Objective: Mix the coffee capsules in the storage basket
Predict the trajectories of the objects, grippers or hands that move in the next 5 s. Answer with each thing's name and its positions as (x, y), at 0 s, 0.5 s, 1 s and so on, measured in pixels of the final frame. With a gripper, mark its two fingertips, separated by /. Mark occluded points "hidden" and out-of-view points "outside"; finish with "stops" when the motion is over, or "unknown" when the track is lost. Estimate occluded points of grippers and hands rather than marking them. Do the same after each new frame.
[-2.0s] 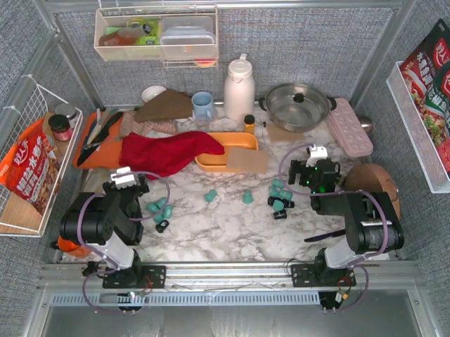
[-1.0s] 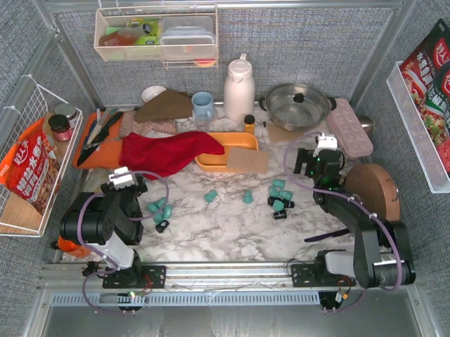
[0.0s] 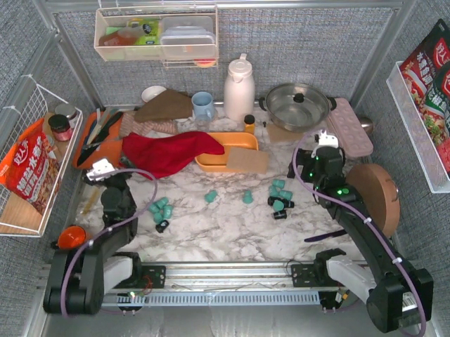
tan cardboard piece: (247, 160) (247, 160) (247, 160) (247, 160) (247, 159) (247, 159) (246, 157) (250, 150) (256, 139) (296, 143) (309, 152)
robot's left gripper: (98, 164)/(121, 151) (103, 145)/(121, 129) (135, 135)/(154, 126) (158, 144)/(179, 141) (159, 150)/(181, 149) stops
robot's right gripper: (290, 164)/(315, 166) (272, 165)/(294, 166) (259, 167)/(277, 167) (253, 166)/(269, 167) (251, 166)/(265, 167) (251, 164)/(263, 165) (255, 162)/(262, 163) (259, 159)/(259, 159) (265, 146)/(265, 146) (305, 147)/(305, 147) (309, 153)/(309, 153)

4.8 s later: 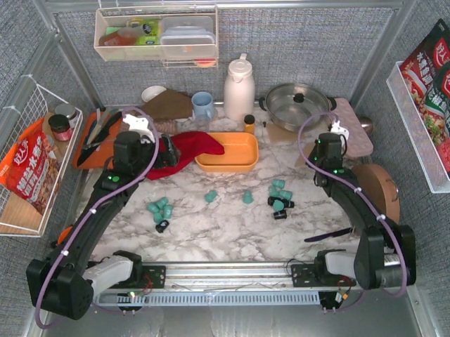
tan cardboard piece: (310, 155) (307, 146) (313, 152) stops
red cloth: (167, 152) (167, 152) (167, 152) (167, 152) (167, 152) (167, 152) (167, 152) (167, 152) (169, 151) (176, 148) (166, 130)
robot's left gripper: (157, 152)/(180, 151) (158, 153)/(181, 151) (159, 154)/(182, 153) (159, 155)/(182, 153) (164, 165)/(187, 165) (173, 163)/(194, 170) (166, 160)/(186, 171) (170, 159)/(184, 171) (180, 158)/(180, 158) (179, 140)/(179, 140) (154, 101)/(154, 101)
robot's right gripper: (313, 155)/(313, 155) (312, 149)/(312, 149) (322, 148)/(330, 155) (319, 136)/(337, 145) (283, 155)/(303, 153) (279, 162)/(299, 157) (281, 161)/(301, 155) stops

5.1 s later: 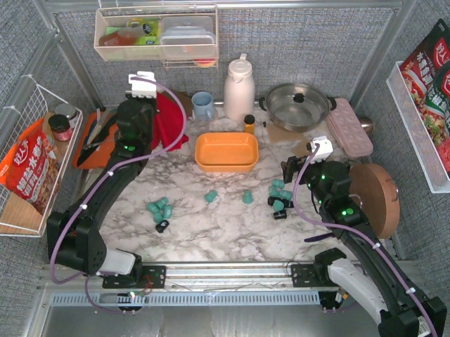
red cloth: (162, 124) (137, 128) (145, 133) (148, 136) stops
robot's left gripper: (144, 88)/(144, 88) (118, 89)/(118, 89) (134, 106)/(134, 106) (120, 116)/(140, 110) (113, 119)/(138, 110) (134, 150)/(160, 147) (134, 162)/(159, 161) stops
robot's right gripper: (282, 162)/(303, 157) (282, 162)/(303, 157) (281, 162)/(302, 157) (282, 162)/(302, 157) (282, 156)/(306, 152) (280, 168)/(298, 166) (255, 188)/(272, 187) (243, 189)/(261, 189) (239, 193)/(255, 193) (239, 197)/(254, 196) (241, 197)/(252, 197)

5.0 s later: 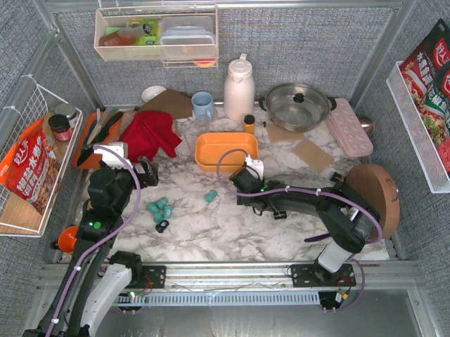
teal coffee capsule: hidden hidden hidden hidden (239, 182) (236, 187) (235, 186) (234, 185) (233, 187) stops
robot's left gripper: (132, 164)/(157, 163) (132, 164)/(157, 163) (138, 163)/(163, 163) (182, 158)/(203, 167) (216, 168)/(225, 192) (227, 170)/(231, 190) (232, 171)/(235, 189) (231, 176)/(234, 192) (232, 176)/(234, 190) (233, 180)/(234, 189) (233, 183)/(233, 192)
robot's right gripper: (241, 197)/(252, 197) (244, 197)/(253, 196) (244, 187)/(253, 185) (239, 184)/(245, 177) (238, 188)/(243, 179) (235, 193)/(238, 184) stops

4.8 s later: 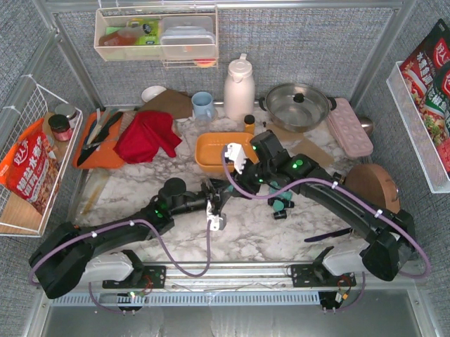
teal coffee capsule: (230, 188) (230, 189) (230, 187) (221, 156) (215, 132) hidden hidden (209, 151) stops
robot's left gripper: (233, 181)/(234, 193) (233, 185)/(233, 190) (233, 184)/(233, 190) (218, 158)/(222, 164) (211, 135)/(216, 137) (210, 139)/(216, 140) (208, 144)/(216, 144) (201, 138)/(221, 138) (184, 137)/(208, 138) (158, 154)/(184, 155) (138, 166)/(165, 166)
robot's right gripper: (232, 194)/(235, 185) (233, 195)/(236, 186) (233, 198)/(240, 179) (261, 174)/(281, 160) (275, 169)/(298, 161) (276, 168)/(300, 161) (276, 168)/(300, 161) (275, 169)/(299, 162) (261, 174)/(282, 161) (226, 200)/(227, 178) (214, 194)/(210, 179)

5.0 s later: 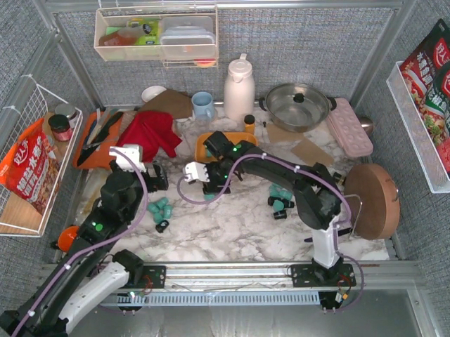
teal coffee capsule: (210, 196) (210, 196) hidden hidden hidden hidden (224, 184) (233, 181) (244, 178) (245, 178) hidden
robot's left gripper: (139, 166)/(166, 166) (131, 167)/(159, 165) (126, 167)/(154, 164) (126, 167)/(154, 164) (126, 168)/(154, 164) (126, 168)/(154, 164) (140, 165)/(167, 165) (193, 164)/(213, 171) (227, 157)/(247, 166) (235, 165)/(253, 174) (235, 172)/(253, 180)
robot's right gripper: (215, 194)/(210, 179) (215, 200)/(209, 188) (214, 201)/(209, 193) (213, 201)/(209, 195) (213, 201)/(210, 196) (214, 196)/(211, 190) (220, 185)/(220, 177) (231, 182)/(233, 174) (240, 181)/(243, 173) stops

